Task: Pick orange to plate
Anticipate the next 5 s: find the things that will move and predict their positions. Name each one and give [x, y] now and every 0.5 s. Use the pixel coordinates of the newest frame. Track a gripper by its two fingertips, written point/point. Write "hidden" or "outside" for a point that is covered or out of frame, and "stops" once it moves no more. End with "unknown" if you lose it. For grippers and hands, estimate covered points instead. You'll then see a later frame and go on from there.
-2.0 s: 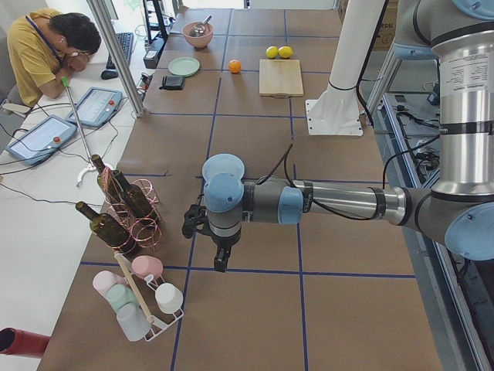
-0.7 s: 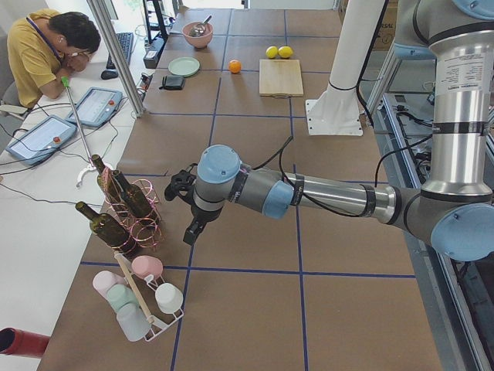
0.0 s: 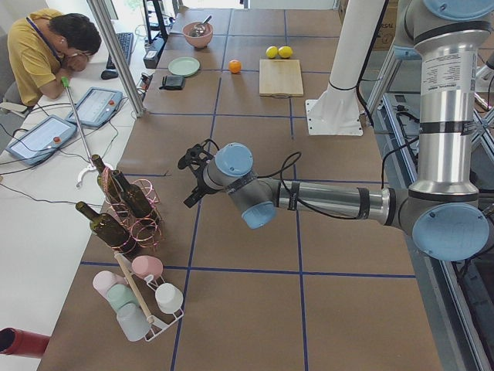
light blue plate: [223, 170] [223, 170] [223, 170] [223, 170] [223, 155] [224, 137] [224, 118] [229, 115] [233, 114] stops
robot's left gripper: [190, 201]/[207, 183] [212, 197]/[220, 179] [226, 195]/[228, 183] [223, 190]/[224, 182] [222, 188]/[223, 187] [221, 166]/[221, 165] [222, 132]/[222, 131] [233, 126]/[233, 126] [233, 127]/[233, 122] [222, 133]/[229, 119] [198, 165]/[210, 150]
robot's right gripper: [244, 11]/[241, 7] [244, 11]/[242, 7] [245, 11]/[242, 7] [245, 11]/[243, 7] [245, 12]/[243, 8] [245, 12]/[243, 8] [246, 12]/[243, 8] [246, 12]/[244, 8] [245, 11]/[242, 7] [244, 15]/[239, 11] [237, 32]/[233, 27]

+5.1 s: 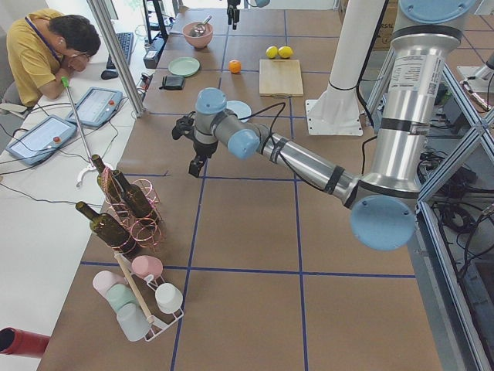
orange: [235, 66] [235, 66] [235, 66] [235, 66] [235, 66] [235, 66] [235, 66] [233, 76] [230, 92] [231, 100] [233, 107]
robot's left gripper: [196, 175]/[208, 158] [209, 239]/[222, 217] [230, 269]/[239, 243] [228, 270]/[236, 244] [227, 269]/[236, 243] [227, 269]/[235, 242] [226, 268]/[235, 241] [227, 267]/[236, 241] [226, 264]/[235, 238] stops
robot's right gripper: [237, 35]/[232, 31] [233, 50]/[229, 43] [235, 60]/[232, 52] [236, 66]/[233, 58] [234, 73]/[231, 64] [236, 76]/[233, 67] [237, 77]/[235, 70] [235, 85]/[233, 78] [231, 103]/[231, 95] [231, 117]/[232, 108] [233, 120]/[234, 110]

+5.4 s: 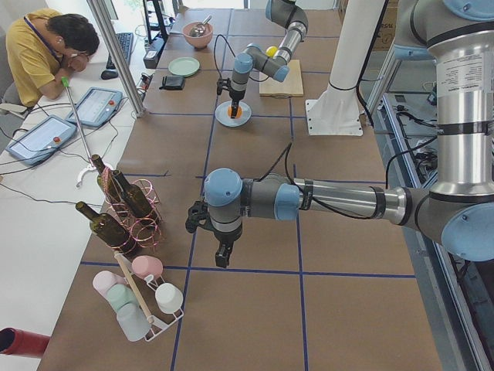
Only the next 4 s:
robot's right gripper: [234, 121]/[235, 111] [227, 113]/[228, 102] [214, 73]/[214, 63] [220, 28]/[216, 20] [238, 12]/[236, 4] [253, 17]/[251, 10] [256, 19]/[254, 12] stops

